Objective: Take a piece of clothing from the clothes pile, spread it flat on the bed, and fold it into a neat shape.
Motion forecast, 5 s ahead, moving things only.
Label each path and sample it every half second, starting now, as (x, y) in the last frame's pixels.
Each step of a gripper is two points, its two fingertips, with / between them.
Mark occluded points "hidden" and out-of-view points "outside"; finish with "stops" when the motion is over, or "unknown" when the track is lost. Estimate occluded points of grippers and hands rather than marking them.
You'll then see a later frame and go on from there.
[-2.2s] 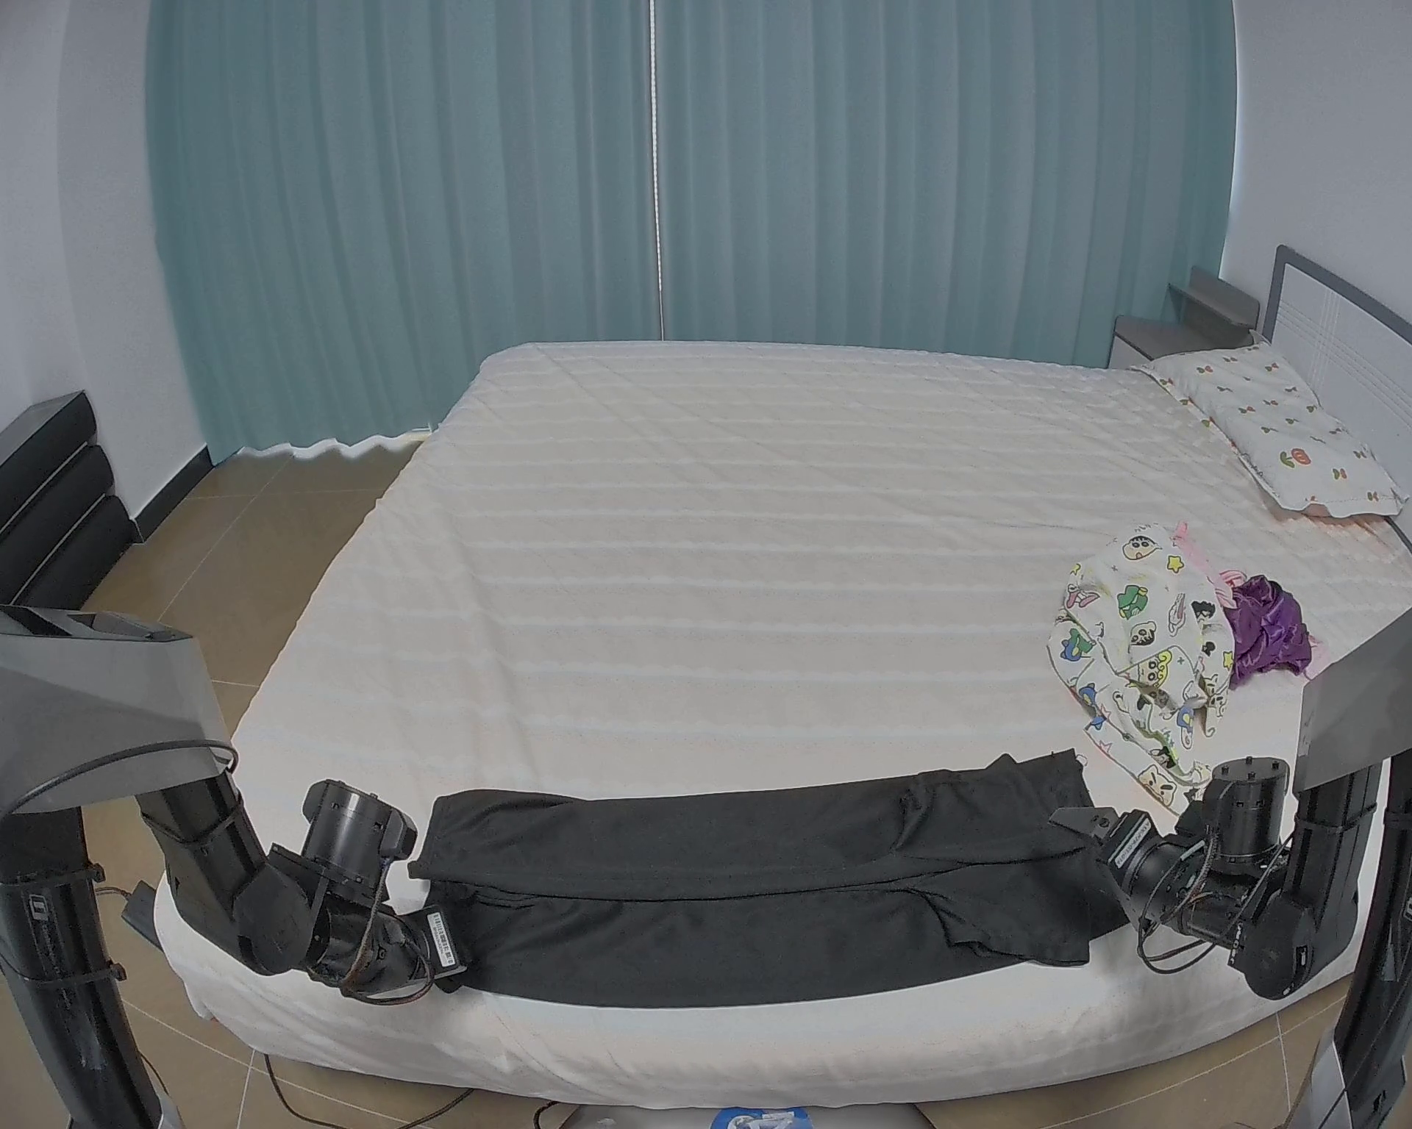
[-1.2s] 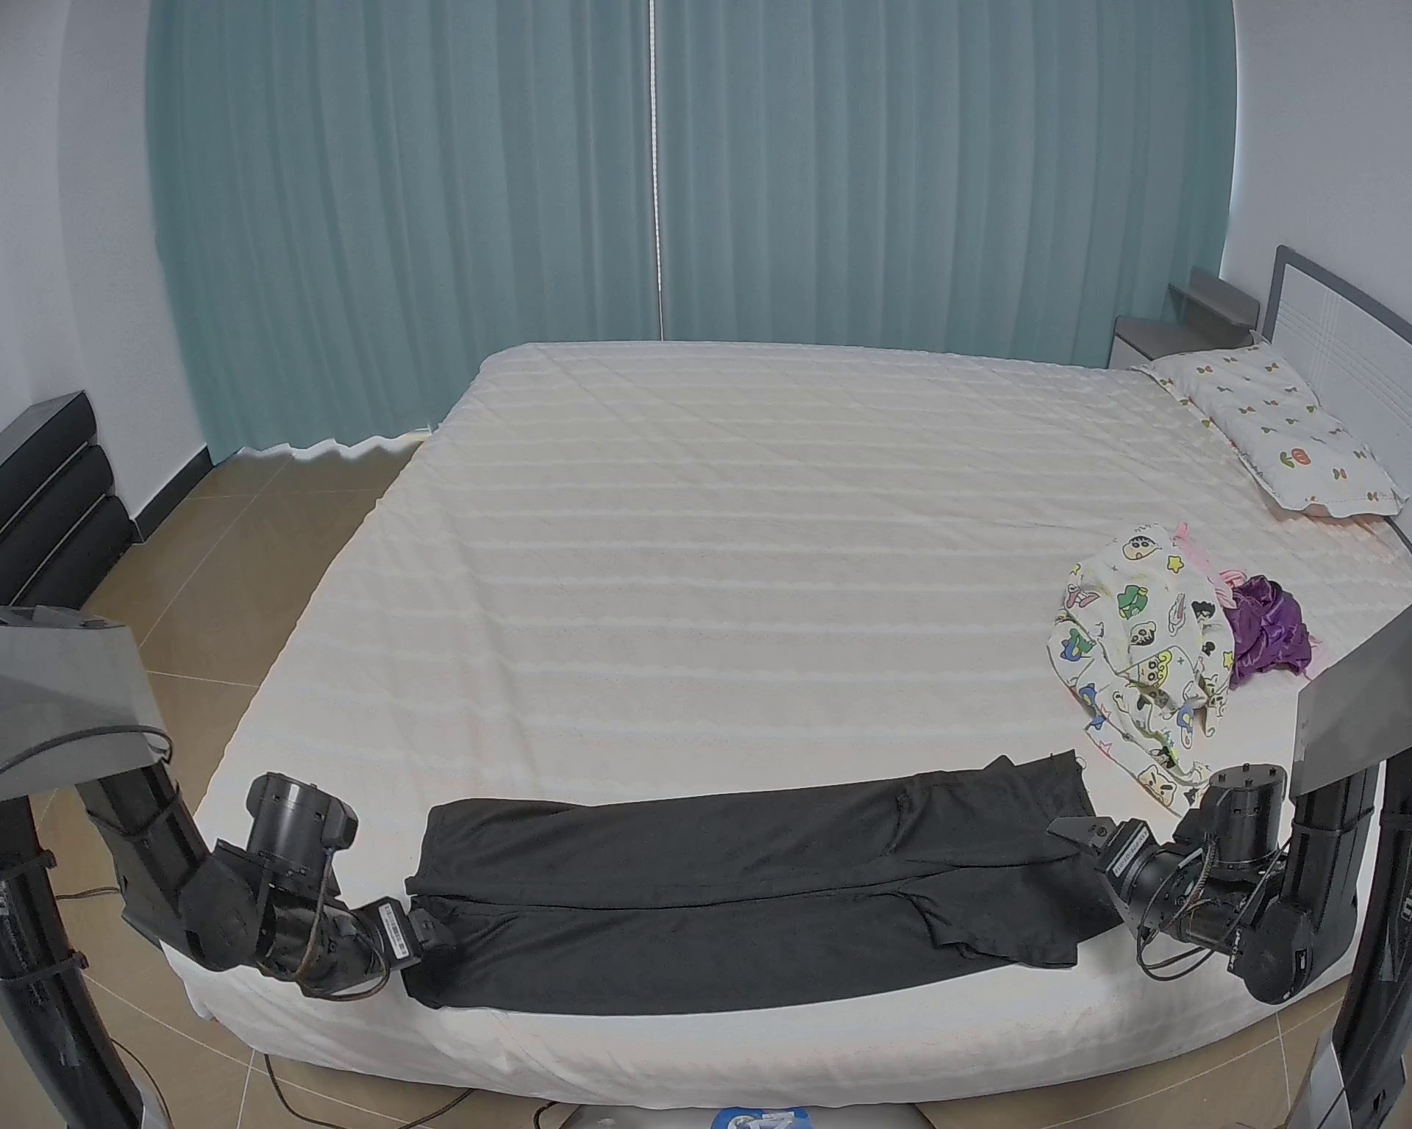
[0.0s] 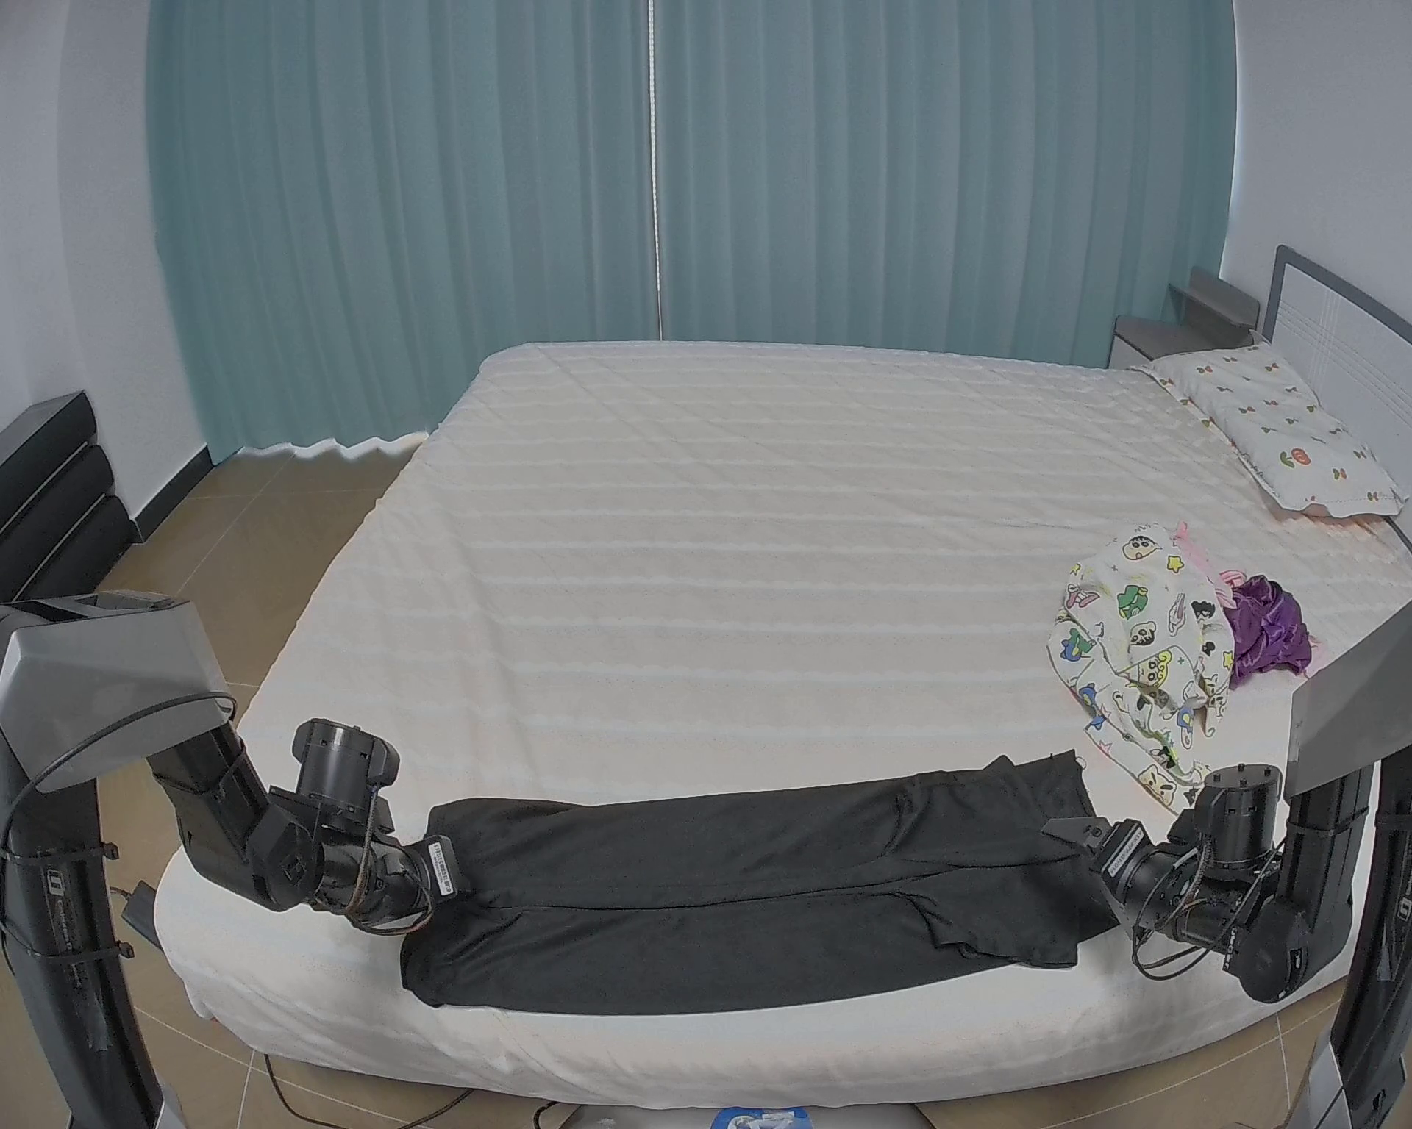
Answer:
black trousers: (766, 889) (766, 889) (764, 884) (756, 860) (751, 854) (725, 855) (676, 854) (638, 858) (585, 856) stops
robot's left gripper: (449, 894)/(466, 889) (453, 891)/(459, 889) (453, 888)/(459, 886) (450, 876)/(456, 874) (454, 859)/(460, 856) (472, 851)/(478, 848) (541, 816)/(548, 813) (624, 800)/(632, 798) (662, 810)/(707, 795) (624, 793)/(724, 733) (496, 804)/(578, 721)

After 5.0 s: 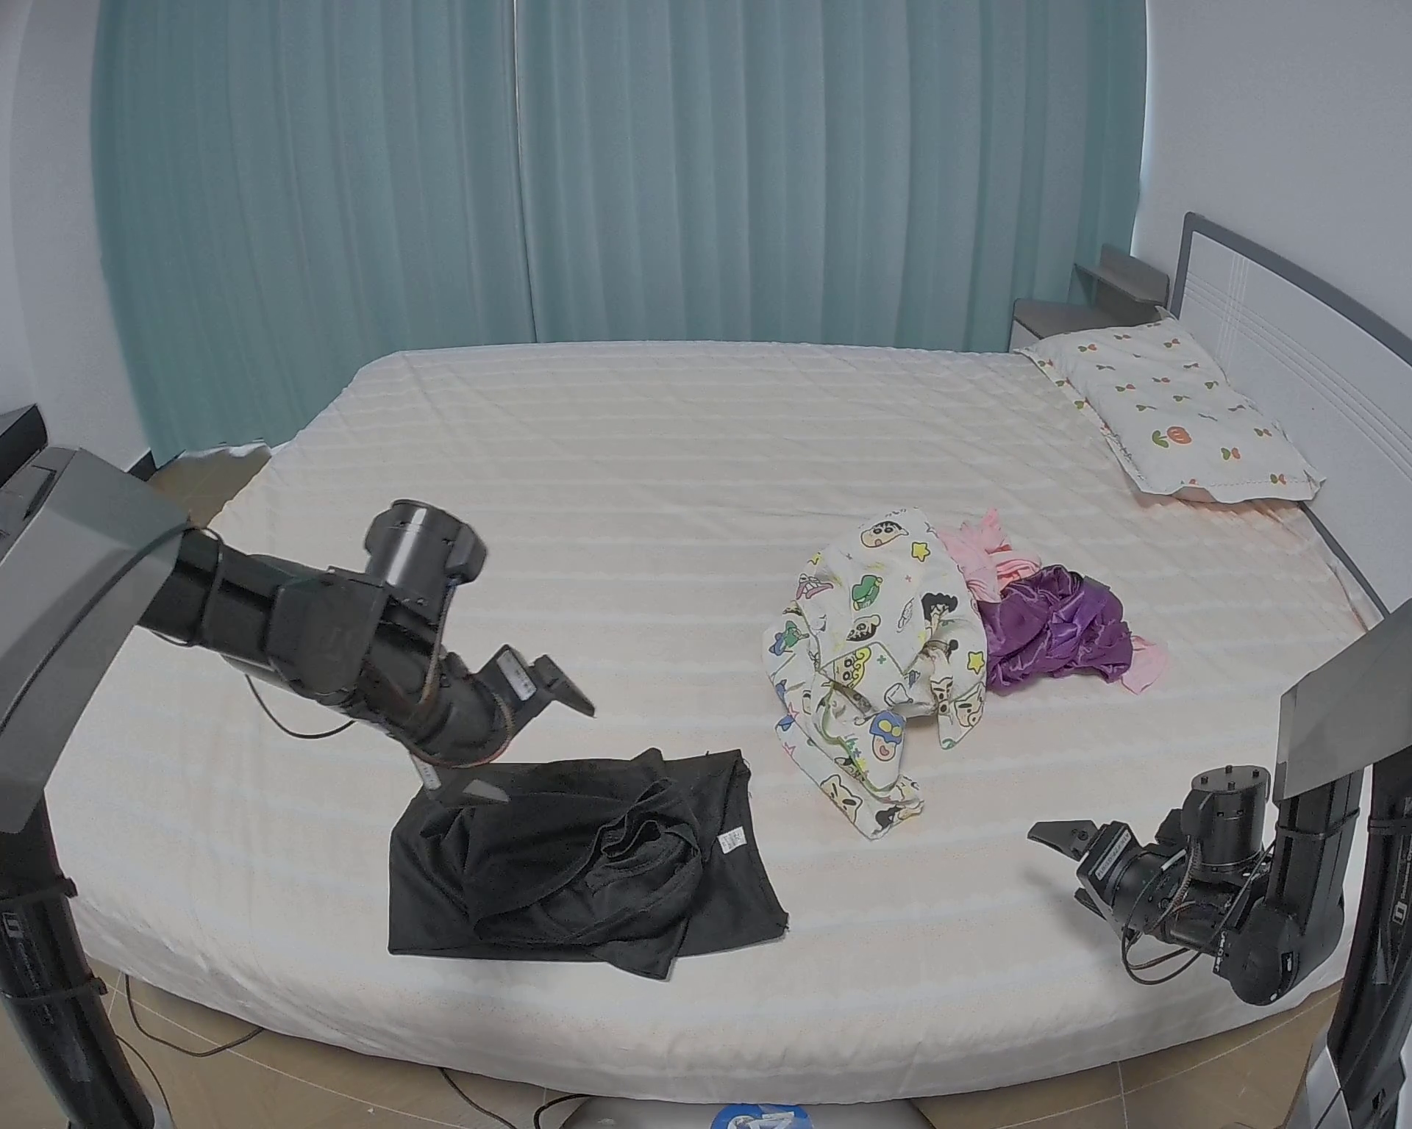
black trousers: (582, 862) (597, 859) (676, 862) (776, 863) (830, 868) stops
robot's left gripper: (496, 804)/(578, 721) (427, 838)/(485, 745) (384, 826)/(431, 731) (367, 828)/(410, 733) stops
robot's right gripper: (1034, 825)/(1078, 886) (957, 804)/(1013, 850) (814, 777)/(888, 819) (733, 803)/(816, 838) (720, 880)/(810, 906) (725, 895)/(816, 919) (704, 916)/(799, 931) (721, 928)/(820, 939) (750, 915)/(762, 917) (827, 857)/(832, 858) (940, 742)/(944, 745)

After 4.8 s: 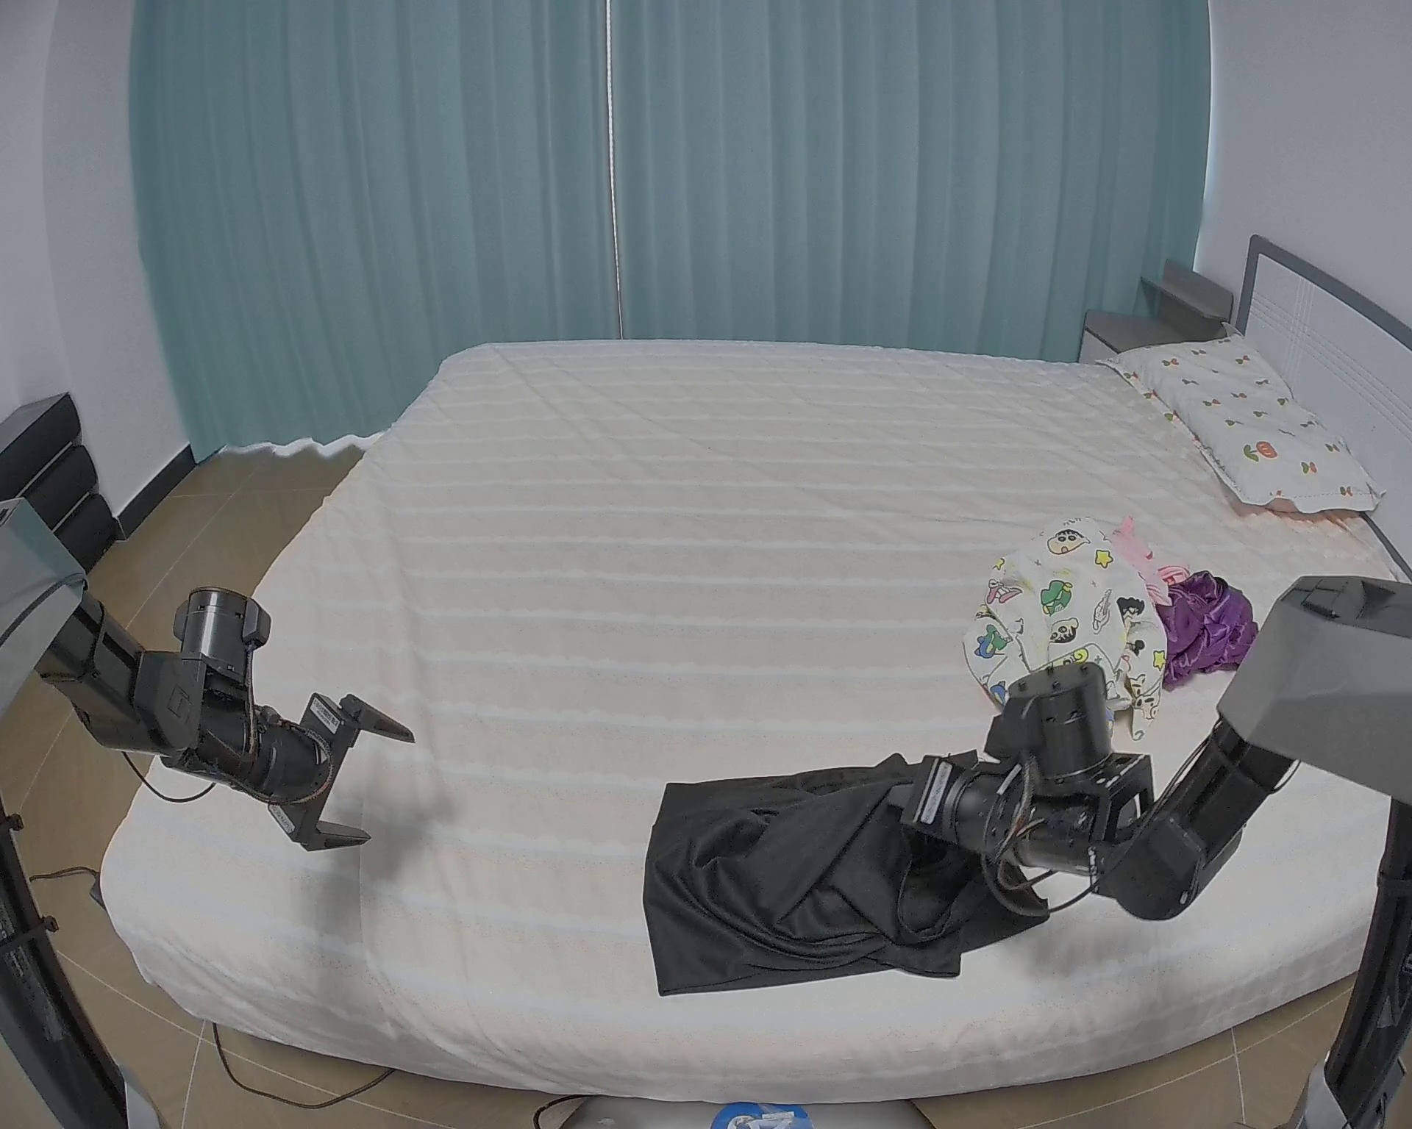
robot's right gripper: (910, 776)/(914, 778) (967, 728)/(971, 731) (958, 732)/(994, 756) (958, 785)/(1022, 812) (940, 844)/(975, 850) (1009, 879)/(1013, 879) (1057, 902)/(1061, 902) (1012, 828)/(1072, 851) (952, 777)/(1007, 822) (978, 772)/(981, 775) (999, 745)/(1002, 748)

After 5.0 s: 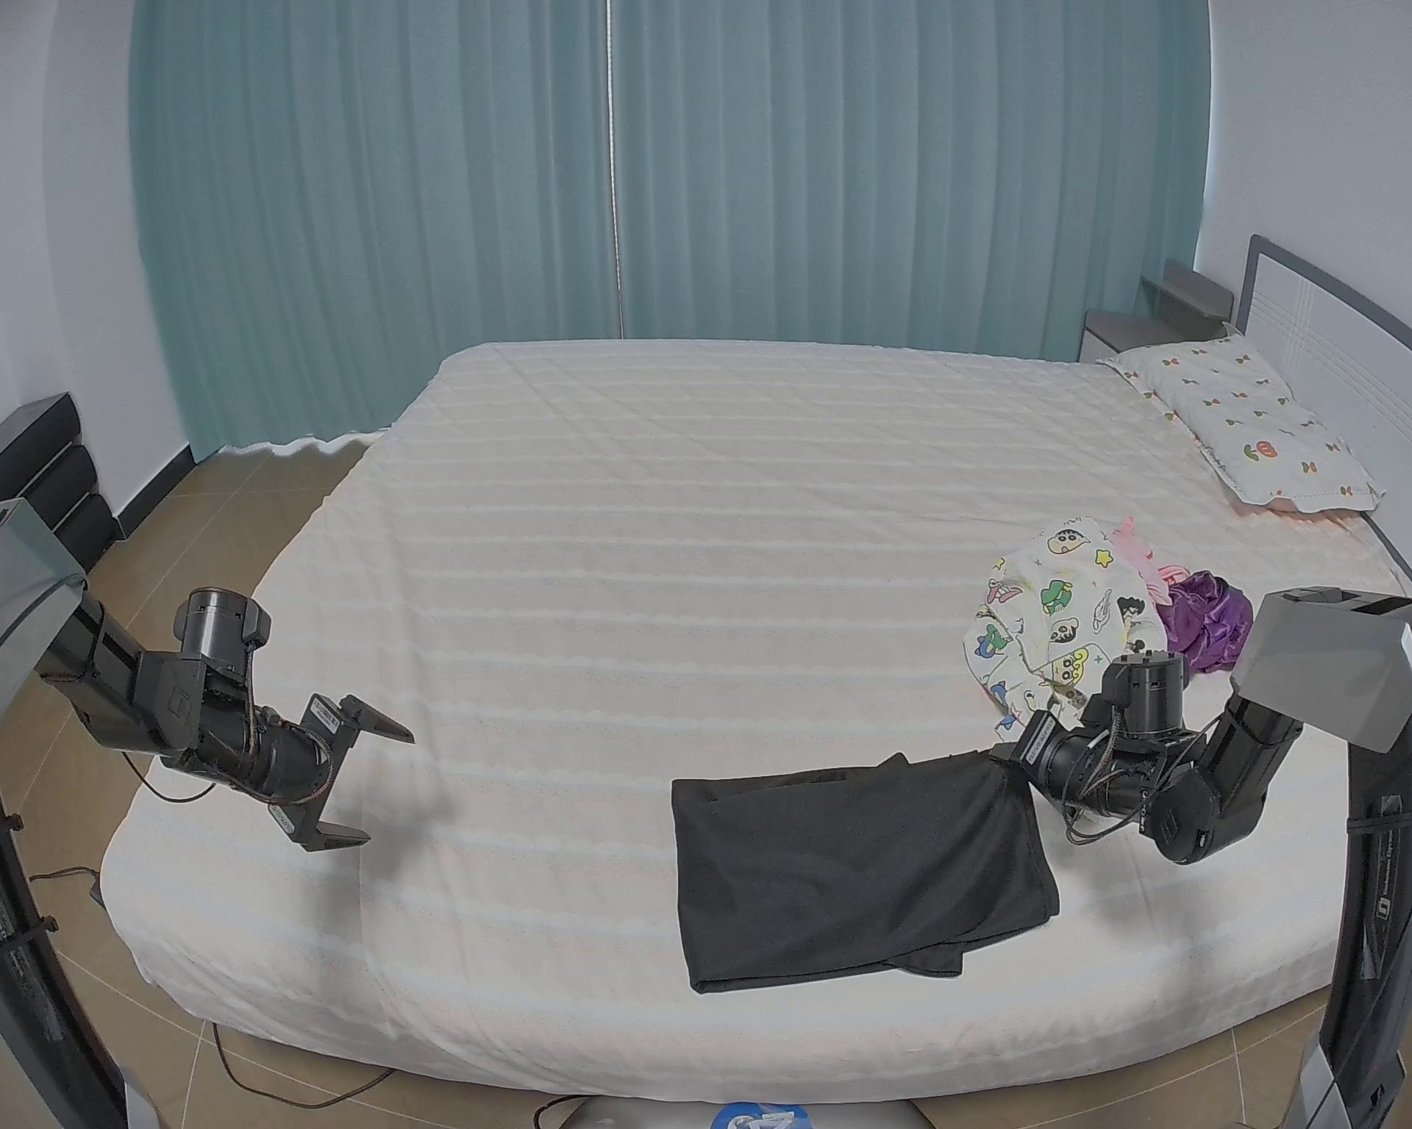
black trousers: (858, 867) (858, 867) (858, 869) (858, 869) (858, 870) (858, 871) (858, 871) (858, 871) (862, 874) (868, 879) (900, 882)
robot's right gripper: (999, 745)/(1002, 748) (1000, 741)/(1009, 750) (990, 754)/(1042, 803) (1000, 850)/(1052, 875) (1042, 893)/(1046, 894) (1037, 894)/(1066, 901) (1005, 818)/(1063, 846) (962, 826)/(1017, 833) (939, 837)/(964, 839) (968, 845)/(973, 847) (1015, 848)/(1020, 850)

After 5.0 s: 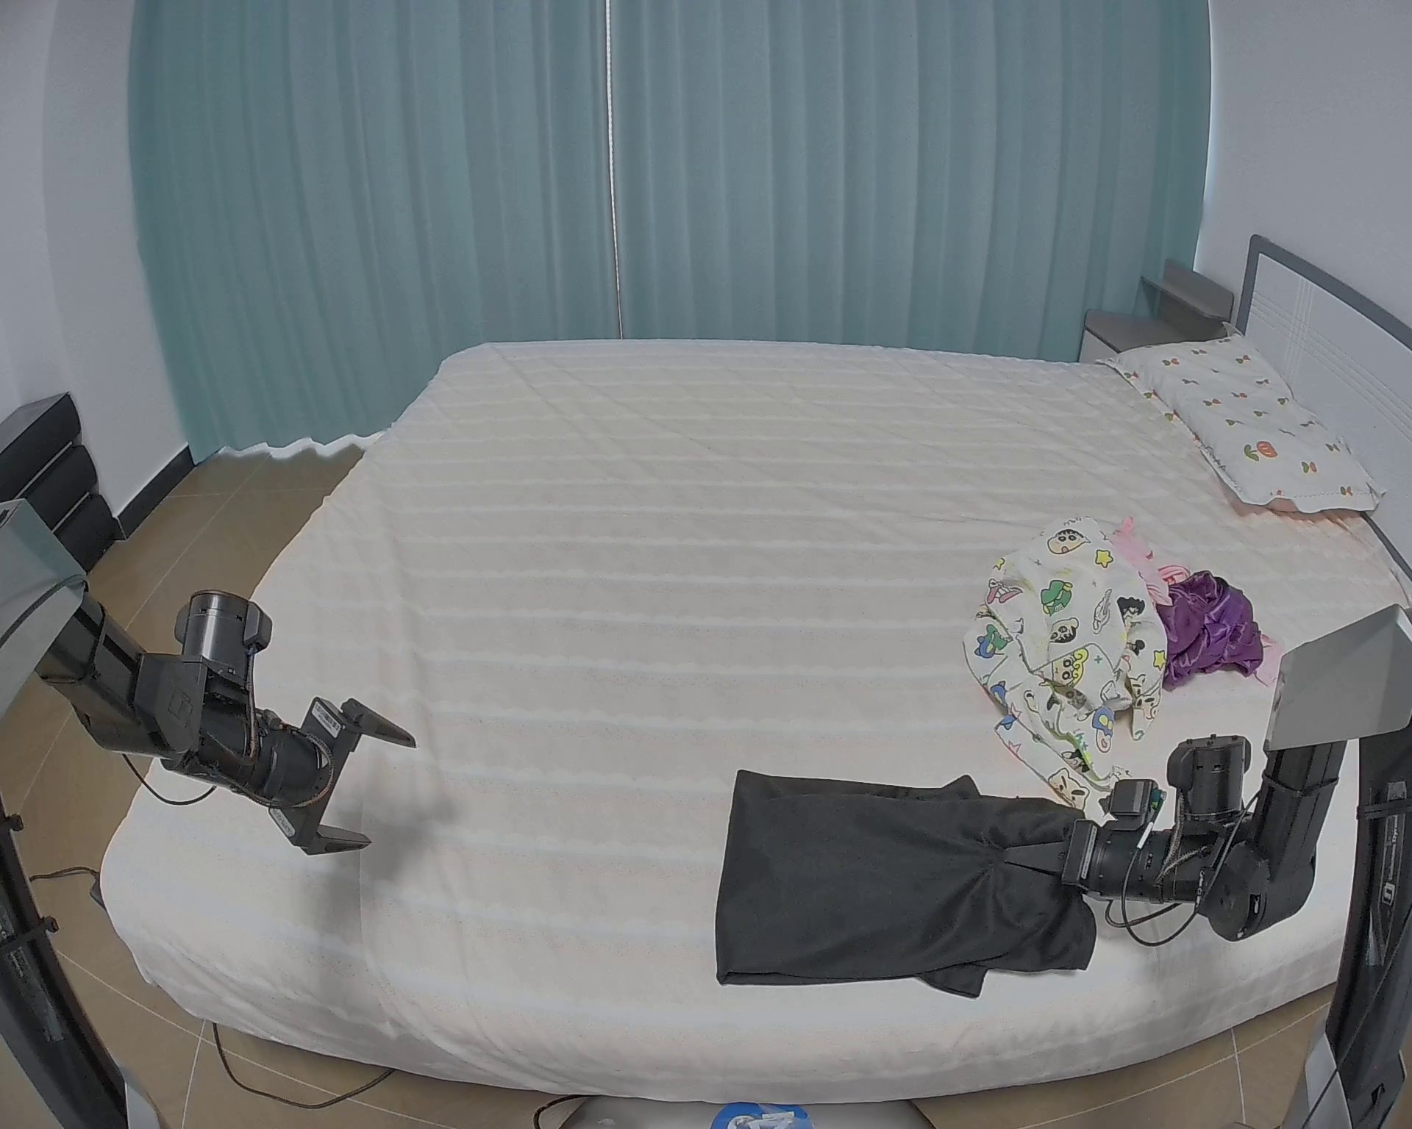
black trousers: (900, 882) (911, 860) (920, 851) (935, 851) (948, 851) (956, 853) (958, 852) (960, 844) (962, 839) (951, 844) (938, 853)
robot's right gripper: (1015, 848)/(1020, 850) (1021, 835)/(1025, 838) (1032, 807)/(1036, 810) (1042, 803)/(1046, 807) (1061, 800)/(1064, 803) (1064, 805)/(1067, 808) (1065, 801)/(1069, 805) (1073, 792)/(1076, 795) (1073, 783)/(1076, 787) (1066, 782)/(1074, 791) (1071, 749)/(1100, 791)

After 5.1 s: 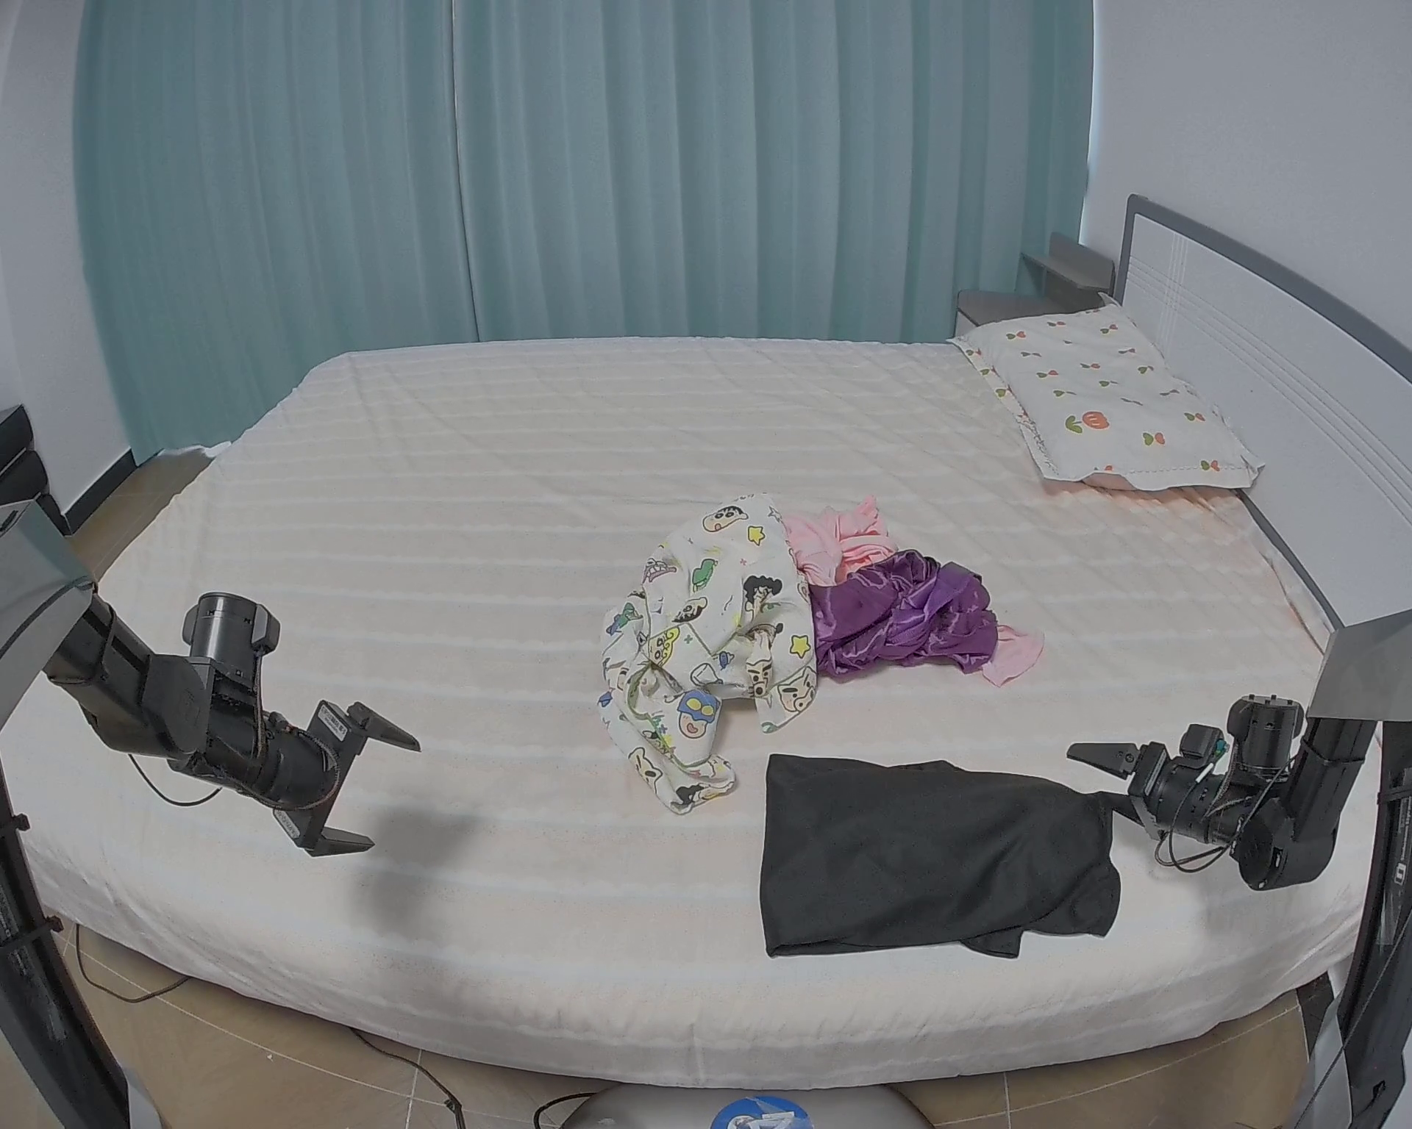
robot's right gripper: (1070, 744)/(1098, 789) (1060, 762)/(1064, 768) (1071, 740)/(1072, 742) (1073, 718)/(1101, 767) (1081, 821)/(1122, 846) (1087, 906)/(1112, 912) (1121, 924)/(1124, 924) (1116, 907)/(1160, 914) (1057, 801)/(1097, 841) (982, 760)/(1025, 803) (991, 764)/(1033, 808)

